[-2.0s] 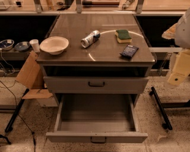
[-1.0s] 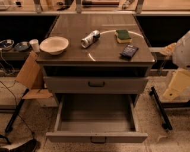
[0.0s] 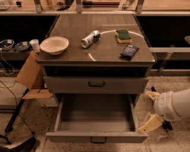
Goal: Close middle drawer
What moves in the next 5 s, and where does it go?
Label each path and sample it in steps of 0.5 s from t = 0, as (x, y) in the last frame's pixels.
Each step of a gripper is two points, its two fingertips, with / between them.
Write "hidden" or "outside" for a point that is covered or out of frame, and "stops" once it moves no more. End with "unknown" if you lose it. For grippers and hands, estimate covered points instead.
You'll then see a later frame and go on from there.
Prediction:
white gripper with yellow fingers: (146, 93)/(138, 131) (140, 102)/(131, 140) (143, 106)/(133, 143) (148, 116)/(138, 148) (151, 133)/(145, 151) (141, 146)/(141, 151) (133, 151)/(137, 151) (132, 149)/(135, 151) (133, 145)/(135, 148) (134, 142)/(135, 145) (134, 138)/(135, 141)

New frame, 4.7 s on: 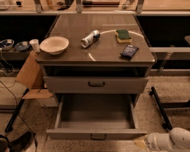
gray drawer with black handle: (97, 116) (97, 115) (97, 113) (97, 111) (97, 109) (97, 108) (97, 106) (97, 104) (97, 103) (97, 102) (97, 101)
white gripper with yellow fingers: (134, 140)/(135, 144) (134, 137)/(135, 140) (134, 134)/(135, 137) (133, 129)/(134, 132) (132, 125)/(133, 127) (131, 121)/(132, 124) (132, 119)/(133, 121) (131, 115)/(132, 118) (130, 112)/(132, 115) (129, 109)/(130, 111) (129, 107)/(130, 110)

